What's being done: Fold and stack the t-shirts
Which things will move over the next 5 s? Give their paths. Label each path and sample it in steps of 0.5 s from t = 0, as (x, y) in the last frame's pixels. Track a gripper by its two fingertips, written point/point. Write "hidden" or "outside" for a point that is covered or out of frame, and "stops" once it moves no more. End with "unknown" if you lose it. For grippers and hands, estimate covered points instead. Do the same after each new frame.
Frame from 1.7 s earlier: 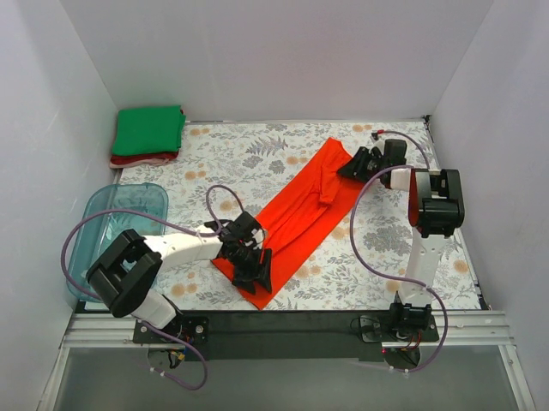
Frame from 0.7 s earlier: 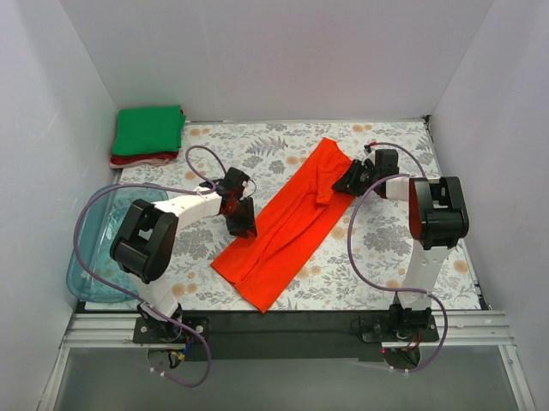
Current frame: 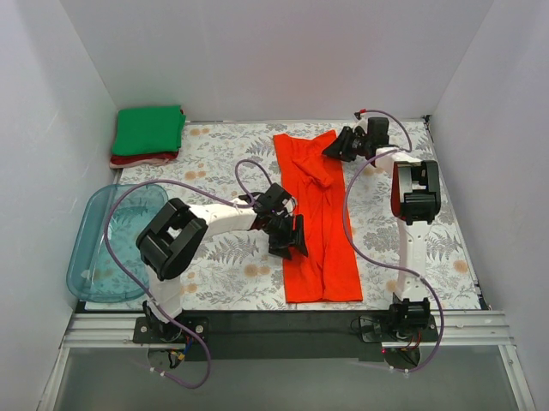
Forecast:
robot's left gripper: (291, 258)/(307, 255) (240, 204)/(258, 198) (223, 208)/(241, 204) (216, 206)/(235, 202) (216, 206)/(236, 202) (216, 206)/(236, 202) (218, 207)/(237, 203) (230, 203)/(249, 199) (232, 208)/(251, 205) stops
robot's right gripper: (323, 152)/(328, 154) (337, 171)/(343, 173) (319, 189)/(328, 187) (316, 183)/(324, 176) (321, 186)/(322, 185) (308, 179)/(308, 179) (302, 190)/(304, 189) (310, 159)/(318, 156) stops

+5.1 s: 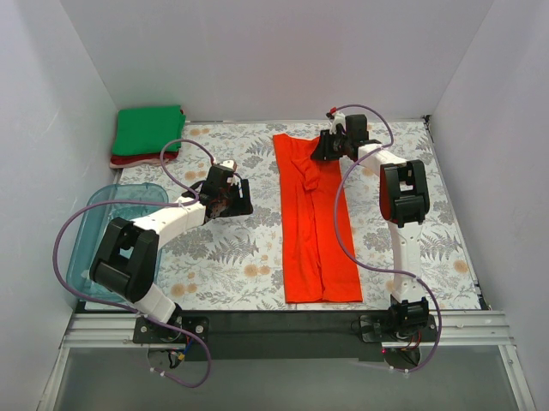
robot's left gripper: (233, 211)/(252, 209) (233, 211)/(252, 209) (233, 213)/(252, 210) (248, 195)/(265, 190) (276, 165)/(286, 161) (289, 164)/(299, 161) (292, 165)/(300, 163) (281, 165)/(291, 162) (274, 159)/(287, 157) (282, 158)/(294, 155) (291, 154)/(298, 152)
robot's right gripper: (311, 157)/(316, 156) (311, 158)/(311, 158) (307, 150)/(307, 150) (310, 152)/(314, 151) (322, 167)/(327, 168) (318, 177)/(321, 178) (317, 181)/(318, 181) (318, 181)/(318, 181) (321, 178)/(321, 178) (322, 174)/(323, 174) (309, 175)/(313, 173)

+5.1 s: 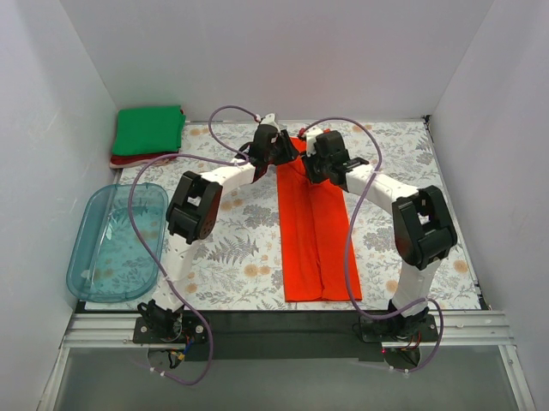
robot's left gripper: (291, 155)/(299, 153) (294, 159)/(301, 158) (294, 161)/(301, 160) (292, 161)/(300, 159) (284, 149)/(302, 145) (280, 182)/(301, 178) (271, 273)/(289, 272) (276, 284)/(292, 284) (276, 289)/(292, 290) (278, 292)/(291, 292) (283, 297)/(285, 297)
robot's right gripper: (307, 175)/(312, 173) (307, 183)/(312, 180) (310, 189)/(310, 189) (307, 193)/(310, 191) (312, 179)/(326, 174) (346, 239)/(359, 239) (348, 281)/(360, 282) (349, 290)/(360, 291) (353, 296)/(353, 296) stops

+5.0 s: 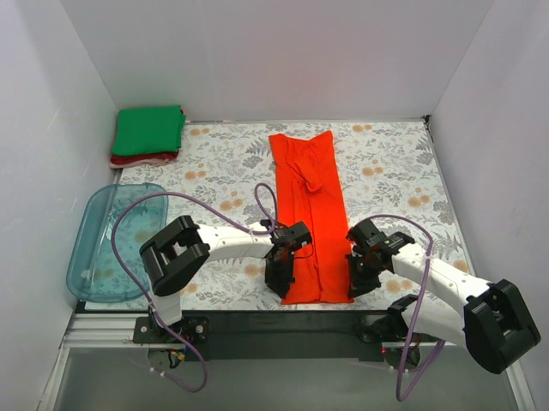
orange-red t-shirt: (312, 219) (310, 201) (309, 188) (308, 185) (308, 184) (308, 183) (308, 183) (308, 184) (305, 192) stops
robot's left gripper: (283, 297)/(285, 297) (279, 255)/(281, 255) (280, 200)/(281, 200) (275, 196)/(277, 195) (277, 193)/(278, 192) (269, 195)/(284, 191) (297, 200)/(299, 200) (296, 226)/(298, 226) (293, 233)/(295, 233) (284, 201)/(287, 200) (281, 194)/(283, 194)
robot's right gripper: (349, 296)/(349, 296) (342, 249)/(342, 249) (343, 207)/(343, 207) (338, 197)/(338, 197) (340, 193)/(340, 193) (335, 193)/(344, 193) (329, 191)/(332, 190) (320, 204)/(322, 204) (318, 168)/(322, 167) (323, 170)/(330, 169) (319, 191)/(323, 192)

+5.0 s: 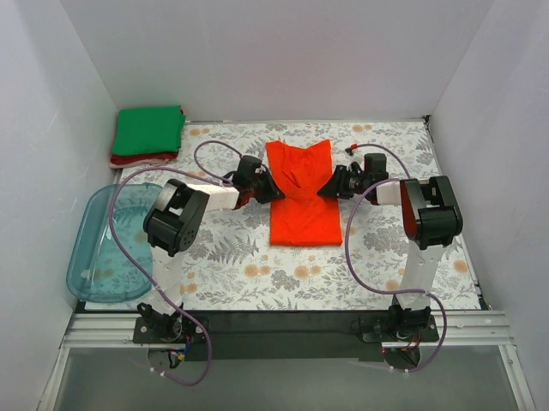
robot's left gripper: (282, 196)/(284, 195) (271, 195)/(274, 193) (288, 233)/(290, 232) (271, 248)/(273, 247) (264, 234)/(267, 232) (273, 226)/(276, 224) (269, 240)/(272, 238) (232, 238)/(258, 225) (228, 245)/(255, 235) (242, 246)/(269, 238) (255, 245)/(280, 238)
robot's right gripper: (319, 192)/(323, 192) (326, 187)/(330, 188) (320, 229)/(323, 229) (326, 236)/(329, 237) (287, 232)/(290, 232) (288, 233)/(291, 233) (315, 227)/(319, 227) (331, 227)/(344, 227) (333, 240)/(345, 240) (334, 244)/(343, 244) (336, 245)/(336, 245)

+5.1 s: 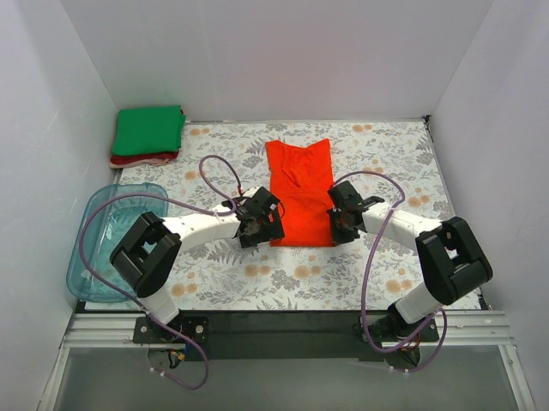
orange-red t-shirt: (303, 195) (303, 195) (300, 200) (288, 223) (282, 227) (278, 227) (276, 223) (275, 221) (275, 219) (275, 218) (275, 215)
robot's left gripper: (257, 244)/(280, 238) (268, 242)/(280, 239) (275, 244)/(278, 244) (261, 297)/(263, 297) (253, 275)/(256, 274) (239, 234)/(241, 233) (237, 216)/(239, 215) (235, 211)/(237, 210) (231, 207)/(240, 203) (236, 205)/(248, 202) (250, 196)/(256, 193)
robot's right gripper: (336, 245)/(336, 245) (336, 245)/(336, 245) (335, 244)/(335, 244) (338, 285)/(338, 285) (330, 252)/(330, 252) (310, 207)/(310, 207) (304, 193)/(304, 193) (302, 197)/(302, 197) (304, 199)/(307, 198) (297, 196)/(304, 194) (287, 193)/(292, 192)

